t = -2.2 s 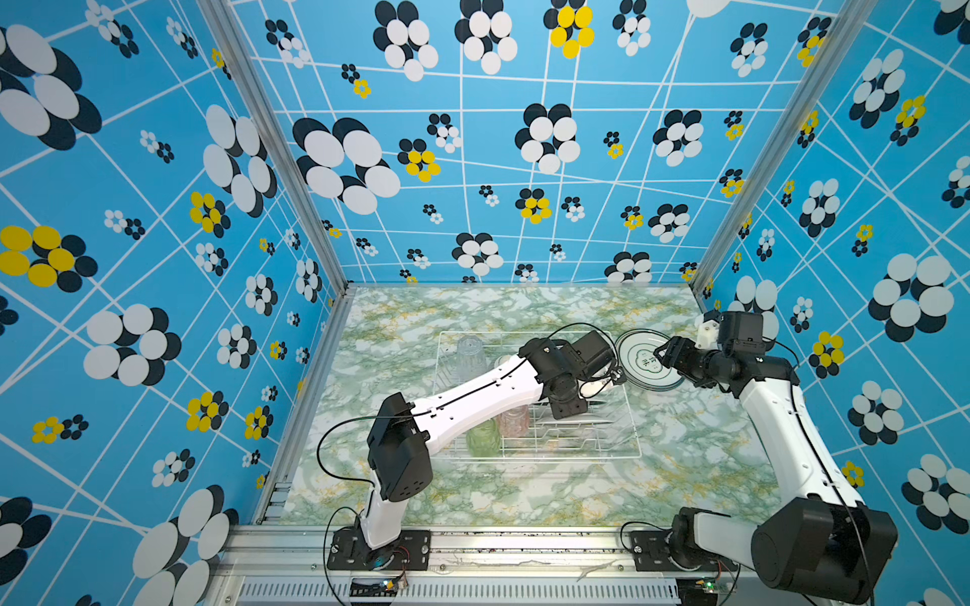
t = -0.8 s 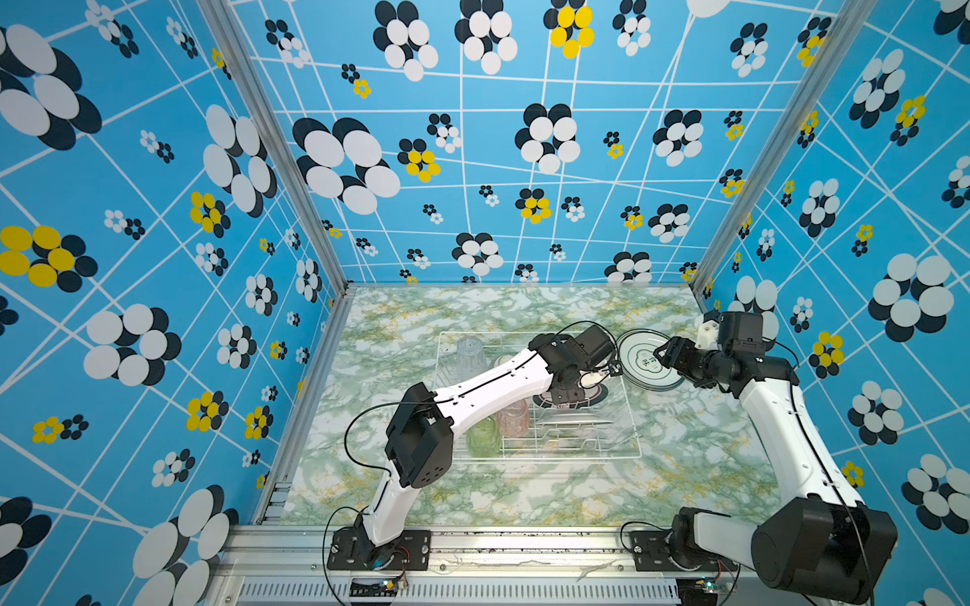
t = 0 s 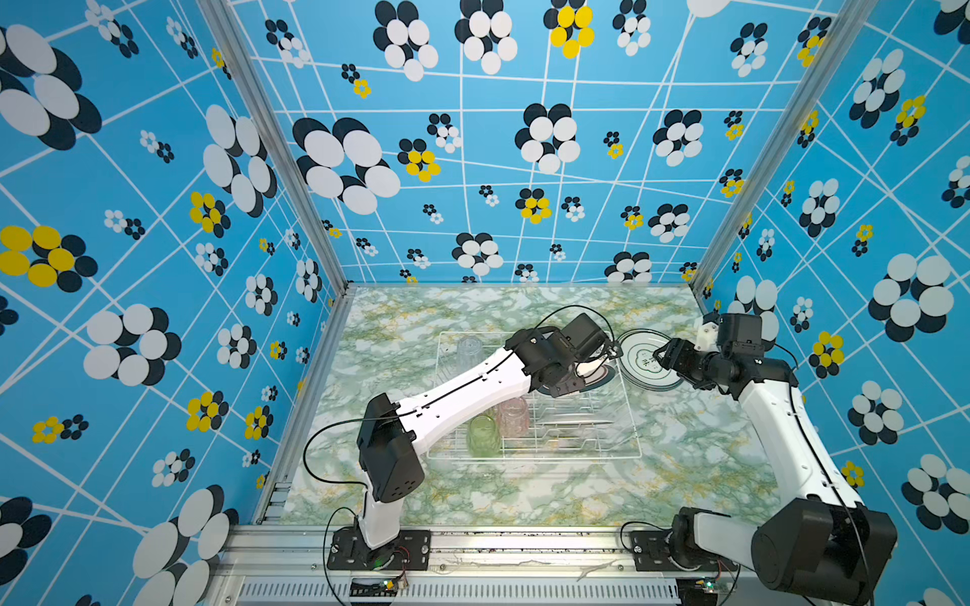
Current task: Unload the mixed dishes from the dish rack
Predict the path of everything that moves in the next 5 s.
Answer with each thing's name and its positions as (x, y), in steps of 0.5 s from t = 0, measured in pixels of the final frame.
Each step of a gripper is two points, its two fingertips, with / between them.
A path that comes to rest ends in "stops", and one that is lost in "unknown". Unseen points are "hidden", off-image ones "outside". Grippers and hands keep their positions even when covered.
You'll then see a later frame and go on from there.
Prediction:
white plate with dark green rim: (576, 373) (565, 336) (580, 321) (593, 317) (599, 317) (611, 313) (647, 315) (665, 345) (658, 353) (655, 356) (652, 361)
robot's left gripper: (566, 366)/(567, 369) (545, 329)/(547, 331) (549, 319)/(551, 319) (566, 316)/(568, 316) (572, 316)/(574, 316) (562, 326)/(570, 328) (542, 329)/(556, 339) (538, 344)/(555, 361) (547, 359)/(560, 376) stops
robot's right gripper: (655, 354)/(676, 367) (649, 350)/(666, 360) (624, 334)/(629, 341) (620, 323)/(621, 329) (620, 321)/(620, 321) (620, 321)/(621, 321) (665, 326)/(665, 327) (683, 353)/(683, 354) (677, 359)/(677, 361) (671, 360)/(674, 366) (669, 371)/(677, 384)

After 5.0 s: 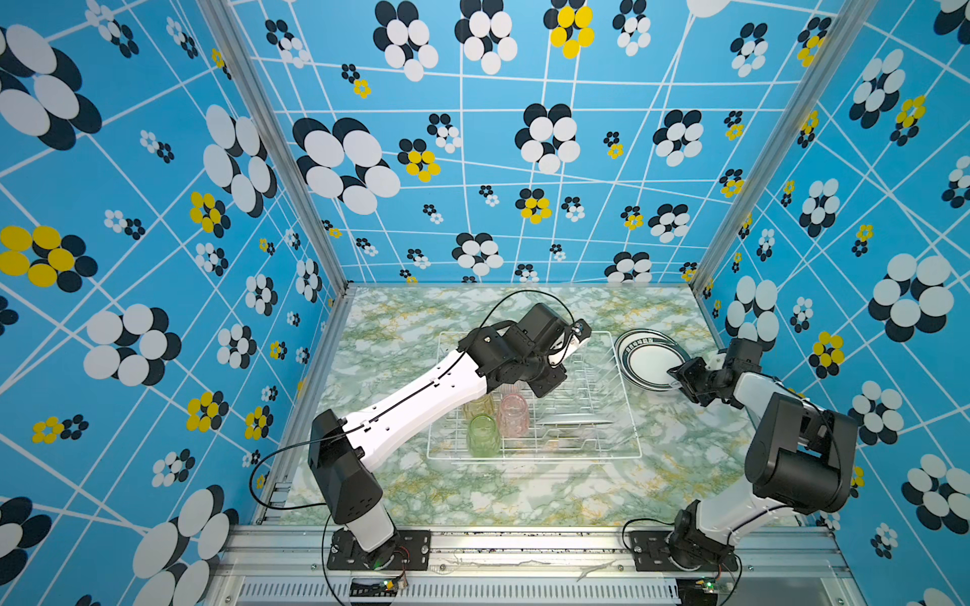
plate with orange sunburst pattern: (574, 424) (574, 424) (574, 424) (574, 424) (574, 424) (574, 424) (574, 424) (574, 422) (574, 417) (574, 420) (581, 391)
robot's left gripper: (551, 364)/(559, 375) (551, 363)/(559, 374) (547, 366)/(555, 376) (543, 372)/(550, 383) (545, 377)/(551, 388) (568, 414)/(572, 429) (576, 410)/(580, 426) (579, 408)/(580, 414) (576, 396)/(576, 399) (574, 394)/(575, 396) (579, 376)/(580, 378)
robot's right gripper: (669, 371)/(677, 384) (673, 374)/(686, 389) (668, 369)/(687, 385) (661, 366)/(683, 381) (662, 363)/(684, 378) (667, 343)/(690, 358) (664, 359)/(687, 374) stops

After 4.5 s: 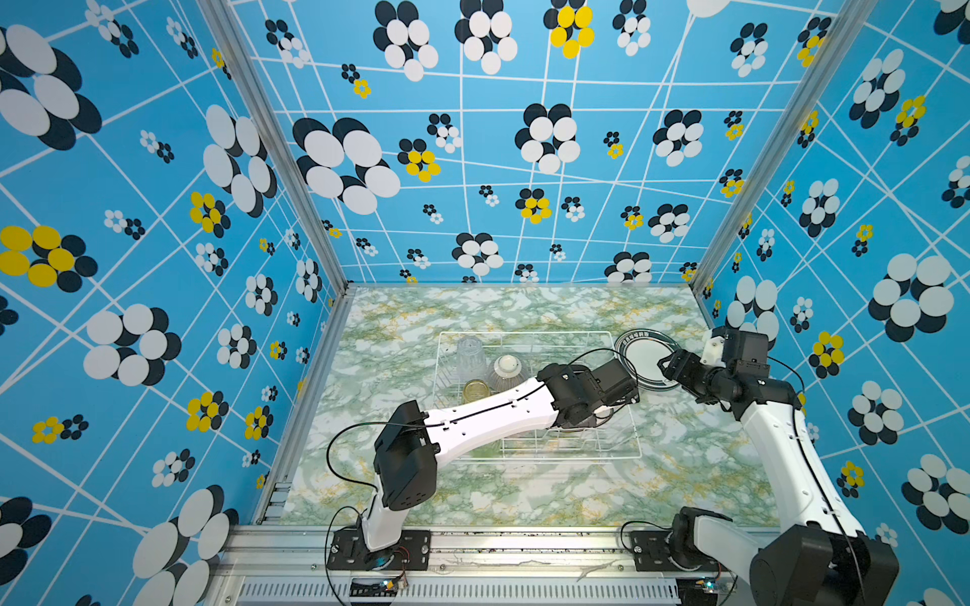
plate with orange sunburst pattern: (574, 420) (581, 391) (577, 354) (590, 337) (598, 330) (621, 332) (654, 335) (662, 345) (658, 354) stops
robot's left gripper: (574, 394)/(575, 396) (579, 376)/(580, 378) (544, 328)/(546, 329) (549, 321)/(551, 322) (562, 321)/(564, 321) (553, 320)/(577, 325) (522, 318)/(557, 336) (502, 333)/(537, 355) stops
robot's right gripper: (660, 363)/(682, 378) (660, 362)/(682, 377) (644, 351)/(657, 361) (629, 348)/(631, 355) (616, 342)/(616, 345) (618, 340)/(619, 341) (672, 337)/(673, 339) (673, 358)/(673, 360) (668, 363)/(669, 364) (665, 365)/(671, 376) (669, 369)/(682, 384)

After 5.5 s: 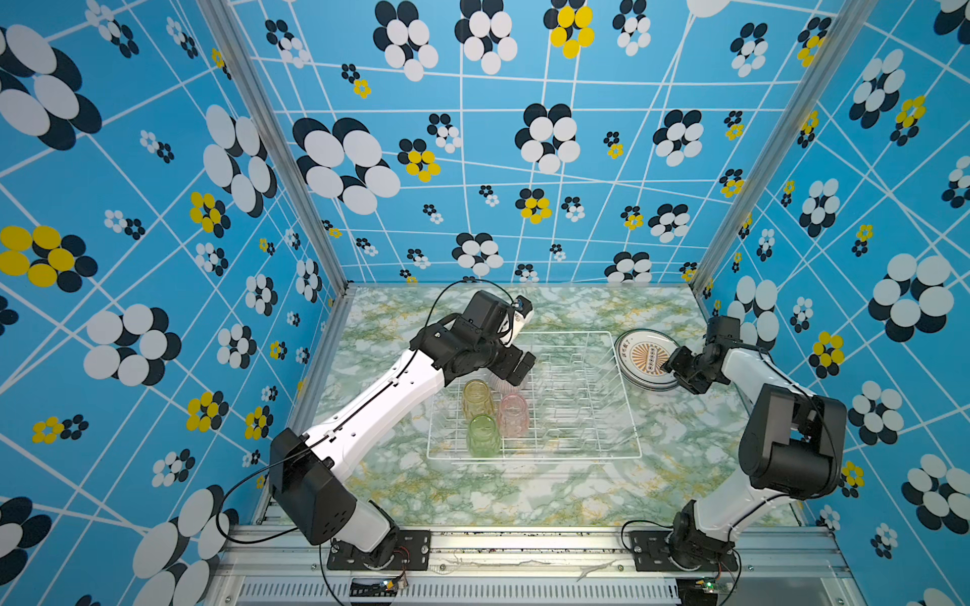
pink translucent cup: (514, 415) (514, 415) (514, 415) (514, 413) (514, 410) (516, 407) (518, 405) (518, 406) (518, 406) (518, 406) (522, 394)
robot's left gripper: (499, 341)/(532, 365) (499, 369)/(528, 400) (493, 396)/(522, 423) (503, 402)/(529, 424) (504, 406)/(527, 424) (508, 405)/(524, 416) (504, 389)/(526, 404) (507, 388)/(537, 413) (509, 389)/(538, 413) (512, 393)/(533, 411) (507, 385)/(529, 400)
robot's right gripper: (662, 368)/(678, 381) (656, 346)/(676, 358) (646, 355)/(667, 366) (644, 360)/(665, 371) (644, 361)/(665, 372) (639, 364)/(658, 375) (639, 366)/(658, 377) (639, 365)/(658, 376) (638, 367)/(657, 378) (638, 366)/(657, 377) (630, 366)/(645, 375)

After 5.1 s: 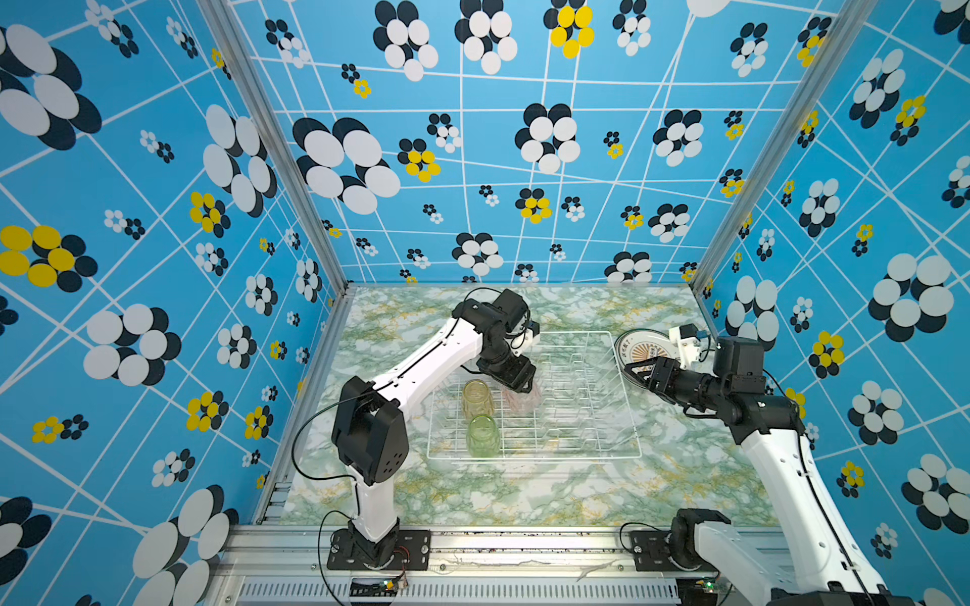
pink translucent cup: (523, 391) (549, 372) (564, 363) (562, 361) (562, 356) (562, 351) (567, 352) (585, 395) (598, 476) (605, 492) hidden
robot's left gripper: (507, 378)/(529, 391) (531, 365)/(549, 367) (544, 358)/(558, 355) (540, 355)/(553, 352) (538, 354)/(551, 351) (545, 349)/(555, 345) (545, 346)/(555, 340) (482, 334)/(506, 338) (434, 383)/(462, 384) (438, 407)/(457, 406) (421, 398)/(443, 397)
robot's right gripper: (626, 368)/(636, 375) (581, 394)/(584, 397) (572, 371)/(574, 373) (579, 373)/(581, 374) (575, 370)/(578, 372) (567, 347)/(567, 349) (567, 345)/(567, 345) (590, 379)/(590, 379) (583, 501)/(585, 500) (598, 498)/(600, 497) (601, 488)/(603, 488)

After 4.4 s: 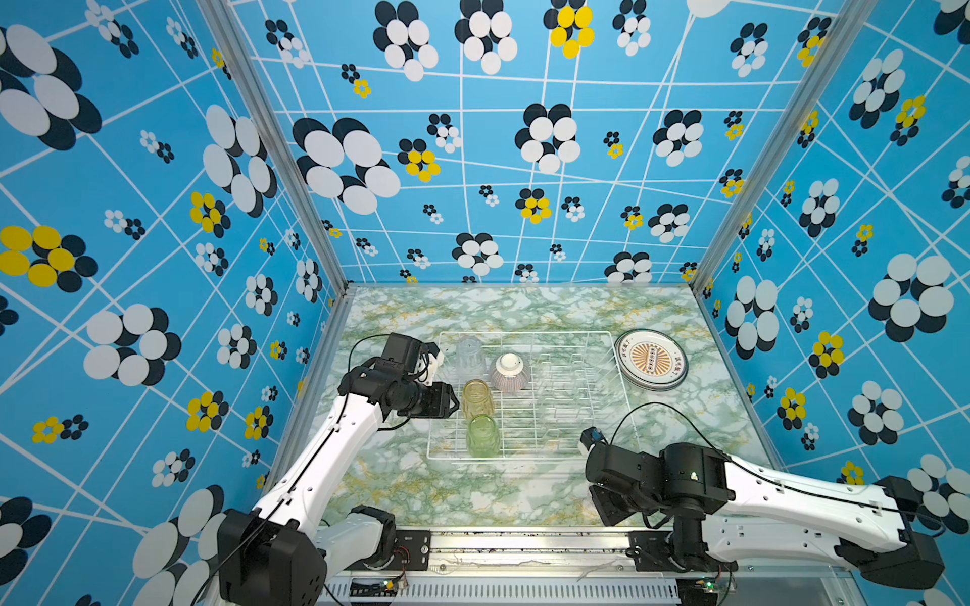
pink translucent cup: (605, 492) hidden hidden hidden hidden (606, 456) stops
white wire dish rack: (530, 394) (530, 394) (530, 393) (532, 390) (533, 387) (535, 384) (532, 379) stops
green translucent cup: (483, 435) (483, 435) (485, 435) (489, 435) (494, 433) (496, 432) (493, 423) (489, 414) stops
amber translucent cup: (477, 400) (477, 400) (479, 400) (480, 400) (483, 399) (485, 397) (484, 390) (483, 382) stops
clear bluish cup: (470, 361) (470, 361) (470, 361) (470, 359) (471, 358) (471, 356) (471, 349) (472, 341) (473, 336) (473, 336) hidden
small pinkish ribbed bowl: (509, 373) (509, 373) (509, 371) (511, 370) (511, 368) (512, 367) (511, 361) (512, 356) stops
robot's left gripper: (438, 406)/(458, 405) (430, 399)/(451, 399) (422, 405)/(441, 403) (430, 399)/(447, 397) (435, 372)/(452, 370) (433, 351)/(449, 349) (435, 336)/(449, 335) (437, 318)/(452, 318) (427, 302)/(448, 301) (431, 303)/(457, 306) (464, 376)/(493, 389)
robot's right gripper: (595, 500)/(597, 499) (603, 492)/(605, 491) (601, 484)/(603, 484) (601, 476)/(602, 475) (596, 467)/(598, 467) (591, 464)/(593, 463) (589, 460)/(591, 460) (586, 459)/(587, 458) (582, 461)/(584, 461) (578, 464)/(588, 461) (558, 437)/(587, 429)

